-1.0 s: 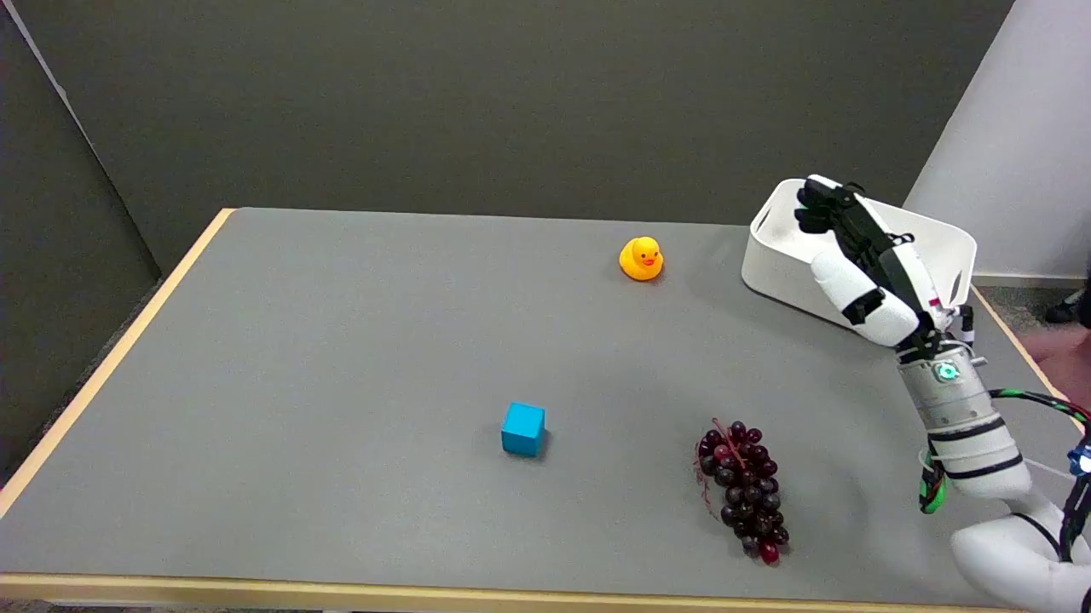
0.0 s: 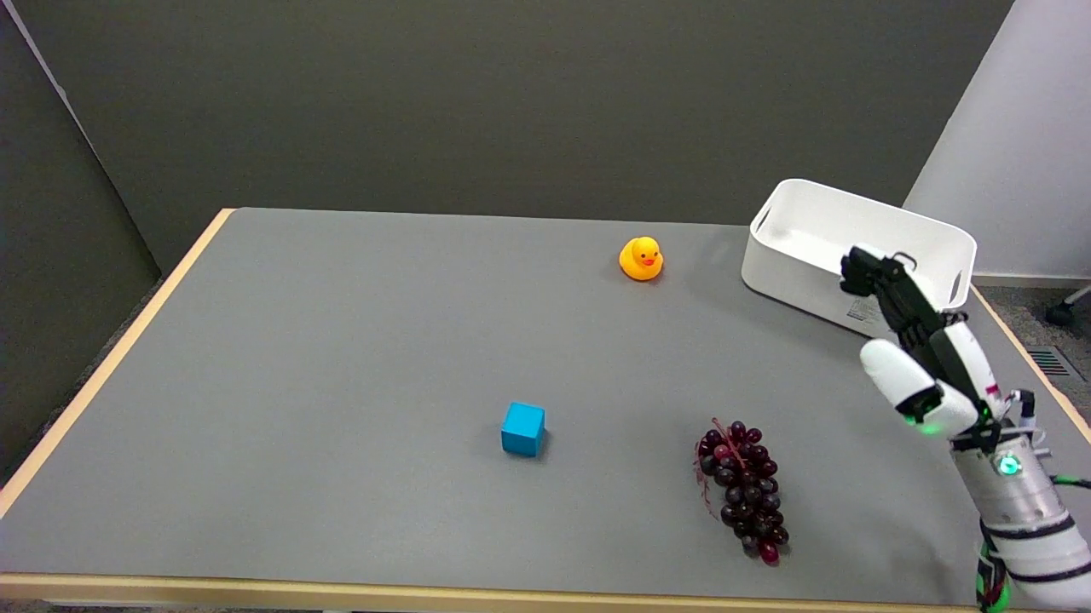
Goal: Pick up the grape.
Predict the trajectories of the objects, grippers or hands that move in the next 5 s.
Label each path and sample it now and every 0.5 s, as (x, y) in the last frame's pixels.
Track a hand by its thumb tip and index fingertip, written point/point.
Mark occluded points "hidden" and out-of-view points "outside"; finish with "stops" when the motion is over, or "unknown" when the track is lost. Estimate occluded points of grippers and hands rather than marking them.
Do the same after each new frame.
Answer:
dark purple grape bunch: (743, 489) (743, 489) (743, 489) (743, 489) (743, 489) (743, 489) (744, 488) (745, 486) (756, 474) (753, 427) (747, 339)
white and black robot hand: (869, 351)/(851, 254) (817, 419)/(834, 305) (798, 446)/(840, 332) (759, 462)/(804, 352) (720, 477)/(768, 372) (705, 481)/(753, 384) (708, 481)/(753, 395) (714, 486)/(747, 407) (722, 471)/(731, 421) (713, 425)/(737, 377) (707, 339)/(731, 284)

